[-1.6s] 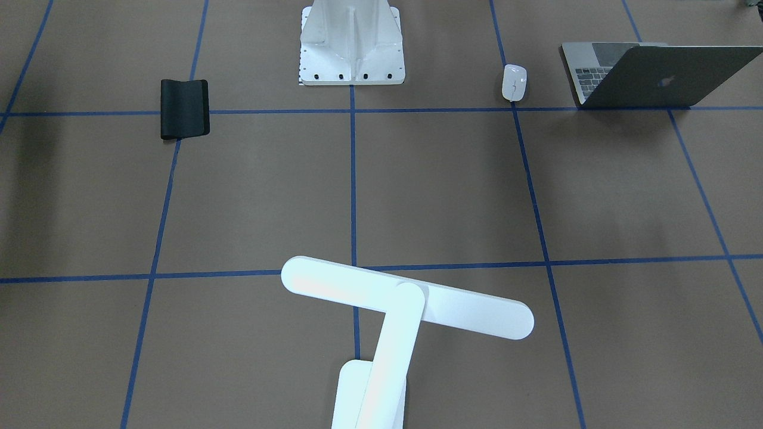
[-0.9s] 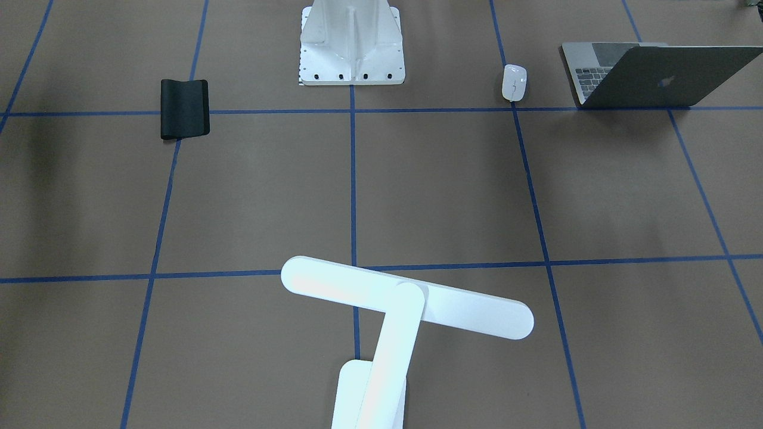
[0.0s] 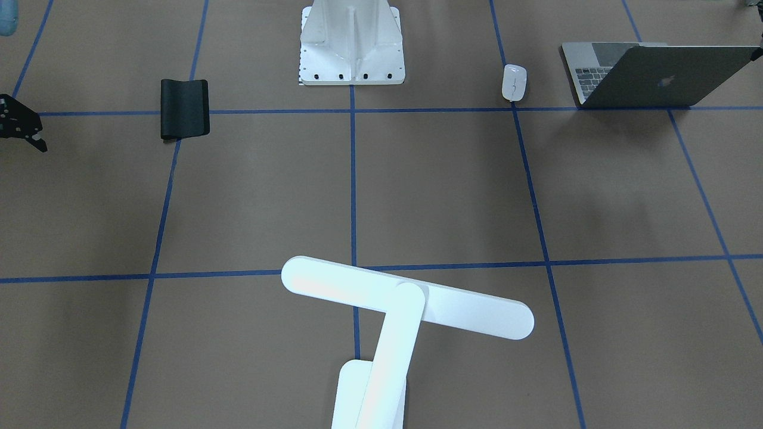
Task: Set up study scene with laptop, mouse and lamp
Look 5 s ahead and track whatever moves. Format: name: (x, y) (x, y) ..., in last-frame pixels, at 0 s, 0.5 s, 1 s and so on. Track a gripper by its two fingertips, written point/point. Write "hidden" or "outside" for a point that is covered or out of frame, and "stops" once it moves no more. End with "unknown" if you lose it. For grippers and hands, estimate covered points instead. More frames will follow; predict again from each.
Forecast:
robot's left gripper: outside/(754, 58) outside/(746, 40) (762, 66)/(729, 36) (731, 67)/(703, 34) (714, 70)/(690, 35) (701, 74)/(680, 38) (699, 75)/(679, 39) (699, 73)/(681, 37) (705, 73)/(690, 37) (708, 74)/(698, 39) (714, 78)/(707, 48)
robot's right gripper: (41, 148)/outside (52, 148)/outside (54, 149)/(0, 172) (54, 151)/(1, 174) (53, 153)/outside stops

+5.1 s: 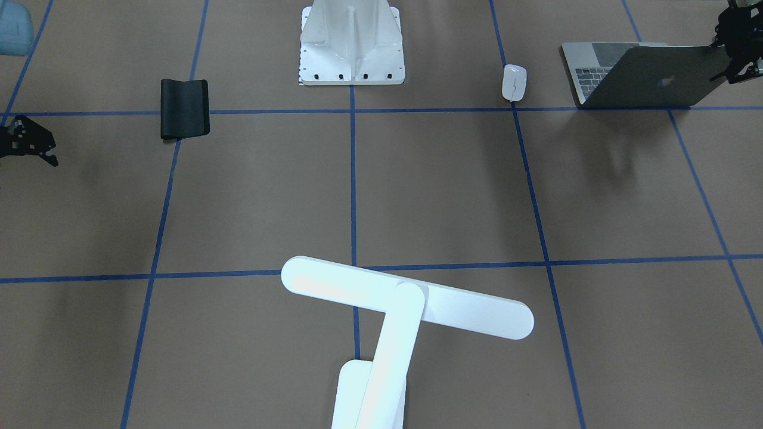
grey laptop: (651, 75) (648, 75) (645, 75) (644, 76) (648, 81) (643, 100) (626, 143) (608, 185) (566, 210) (512, 227) (492, 241)
robot's left gripper: (716, 79)/(709, 50) (716, 78)/(711, 56) (720, 76)/(714, 57) (722, 67)/(722, 65) (729, 62)/(729, 61) (734, 68)/(733, 66) (739, 107)/(738, 104) (734, 170)/(732, 168) (627, 190)/(627, 188) (583, 211)/(582, 209) (559, 251)/(558, 248)
robot's right gripper: (52, 162)/outside (52, 168)/outside (52, 168)/outside (52, 167)/outside (52, 167)/outside (57, 164)/(3, 189) (56, 150)/(2, 175) (53, 127)/outside (55, 122)/(2, 141) (63, 111)/(12, 130) (66, 108)/(14, 126)

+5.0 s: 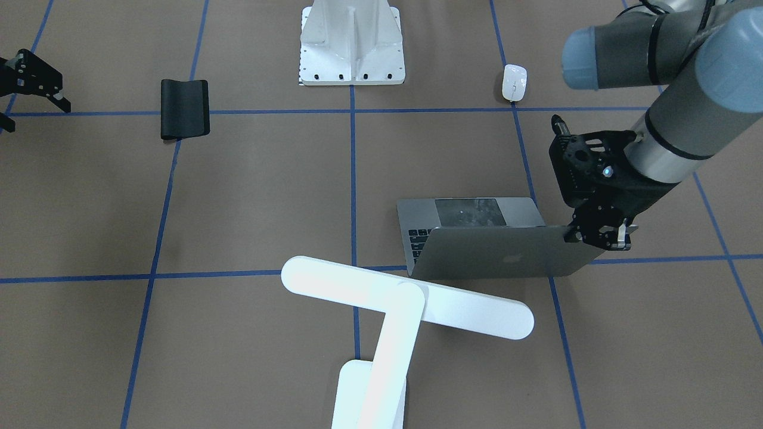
grey laptop: (492, 241) (484, 244) (476, 247) (471, 248) (467, 248) stops
robot's left gripper: (559, 251)/(558, 248) (548, 254)/(547, 252) (531, 262)/(530, 259) (526, 265)/(524, 261) (533, 263)/(517, 226) (576, 216)/(540, 176) (620, 173)/(574, 149) (601, 132)/(558, 119) (573, 119)/(533, 107) stops
robot's right gripper: (66, 108)/(14, 126) (65, 109)/(14, 127) (66, 110)/(15, 128) (66, 111)/(15, 129) (73, 110)/(23, 127) (135, 106)/(89, 118) (168, 105)/(125, 114) (183, 103)/(142, 114) (189, 108)/(151, 119) stops

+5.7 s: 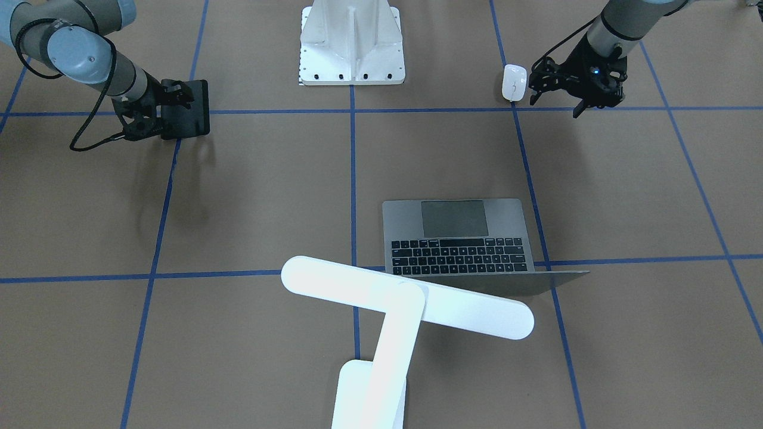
black mouse pad: (185, 108) (186, 108) (187, 107) (191, 106) (193, 111) (193, 126) (197, 150) (214, 171) (233, 192) (252, 212) (274, 224)
robot's left gripper: (573, 116)/(533, 104) (571, 115)/(532, 103) (571, 115)/(532, 103) (571, 115)/(531, 102) (571, 114)/(531, 101) (576, 111)/(536, 99) (578, 99)/(539, 92) (550, 90)/(513, 86) (546, 84)/(510, 81) stops
robot's right gripper: (185, 104)/(153, 114) (184, 104)/(153, 114) (181, 106)/(156, 114) (176, 107)/(166, 110) (172, 110)/(170, 111) (171, 118)/(170, 119) (183, 143)/(181, 144) (210, 161)/(208, 162) (227, 186)/(225, 187) (251, 191)/(249, 192) (258, 191)/(255, 192)

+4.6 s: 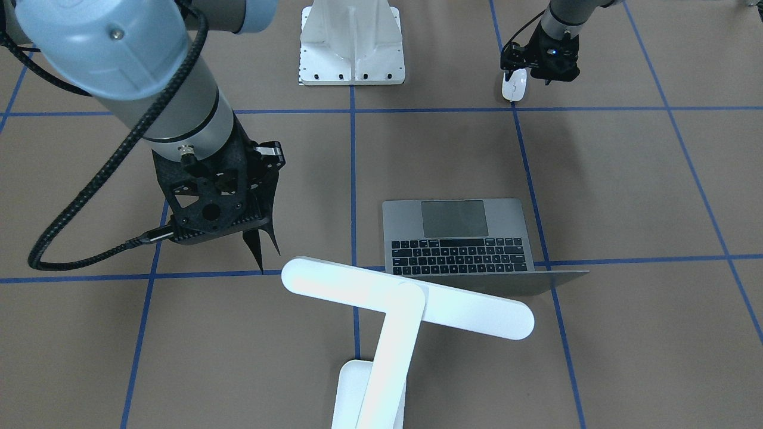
black mouse pad: (255, 216) (278, 226) (282, 247) (285, 268) stops
white computer mouse: (514, 82) (514, 82) (514, 82) (514, 82) (514, 82) (514, 82) (514, 82) (514, 82) (514, 82) (507, 80) (490, 96)
robot's left gripper: (545, 83)/(508, 79) (543, 84)/(507, 80) (543, 88)/(508, 84) (541, 86)/(507, 81) (535, 86)/(501, 80) (531, 92)/(500, 86) (527, 92)/(503, 87) (526, 92)/(502, 86) (523, 90)/(502, 85) (516, 84)/(495, 78) (501, 89)/(479, 82)
robot's right gripper: (254, 191)/(252, 192) (258, 190)/(253, 192) (270, 183)/(225, 194) (265, 175)/(198, 195) (266, 171)/(201, 192) (269, 169)/(205, 190) (274, 164)/(211, 187) (275, 164)/(212, 186) (276, 163)/(214, 185) (275, 163)/(213, 186) (269, 162)/(207, 184)

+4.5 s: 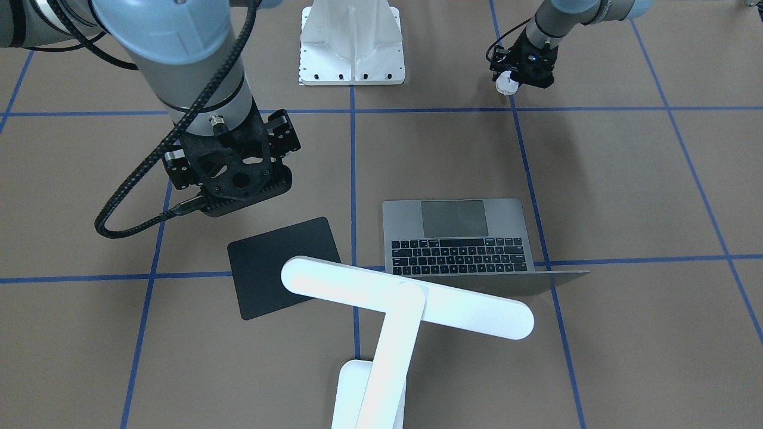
white computer mouse: (508, 79) (491, 95) (474, 111) (433, 140) (390, 176) (347, 213) (306, 248) hidden hidden hidden hidden
robot's left gripper: (517, 85)/(496, 79) (502, 88)/(480, 81) (483, 115)/(461, 107) (441, 144)/(415, 138) (390, 184)/(362, 180) (349, 215)/(319, 212) (323, 243)/(293, 240) (325, 255)/(295, 253) (325, 257)/(293, 254) (334, 251)/(289, 246) (394, 209)/(348, 202)
robot's right gripper: (275, 163)/(213, 185) (270, 163)/(208, 185) (246, 154)/(183, 176) (197, 165)/(130, 184) (126, 167)/(52, 184) (101, 175)/(27, 190) (89, 178)/(14, 192) (83, 178)/(8, 191) (80, 179)/(5, 191) (72, 179)/outside (66, 189)/outside

